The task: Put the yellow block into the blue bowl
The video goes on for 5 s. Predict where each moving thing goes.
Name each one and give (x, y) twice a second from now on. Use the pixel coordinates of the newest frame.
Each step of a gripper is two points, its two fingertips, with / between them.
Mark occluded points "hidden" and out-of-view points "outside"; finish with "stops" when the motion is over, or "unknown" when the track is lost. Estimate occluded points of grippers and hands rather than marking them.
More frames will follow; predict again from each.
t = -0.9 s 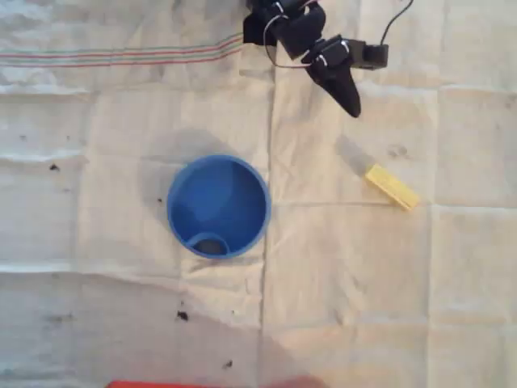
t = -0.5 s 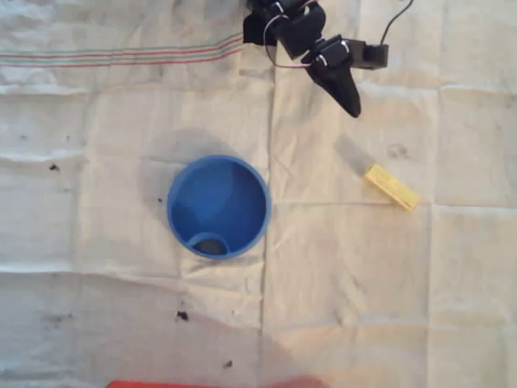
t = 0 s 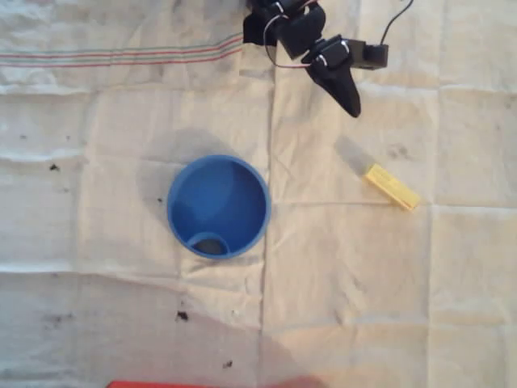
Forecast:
yellow block: (392, 187) (392, 187) (392, 187) (392, 187) (392, 187) (392, 187) (392, 187) (392, 187) (392, 187) (388, 190) (384, 195)
gripper: (358, 119)/(358, 119) (358, 119)/(358, 119) (357, 120)/(357, 120) (390, 163)/(391, 163) (398, 192)/(398, 192) (403, 177)/(404, 176) (400, 184)/(424, 164) (386, 188)/(410, 169) (386, 196)/(410, 177) (381, 192)/(404, 175) (380, 193)/(384, 190)

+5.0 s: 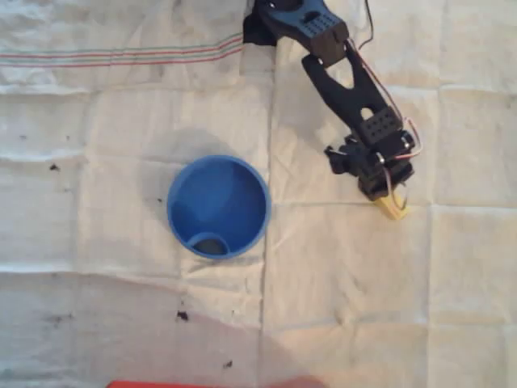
yellow block: (384, 195) (340, 205) (295, 215) (251, 226) (205, 181) (208, 188) (209, 208) (210, 204) stops
gripper: (380, 193)/(384, 190) (387, 199)/(393, 196) (359, 217)/(367, 216) (249, 225)/(255, 227) (204, 174)/(209, 178) (207, 178)/(212, 182) (206, 199)/(211, 203) (207, 199)/(225, 212) (204, 202)/(217, 210) (224, 166)/(224, 167) (284, 124)/(284, 124)

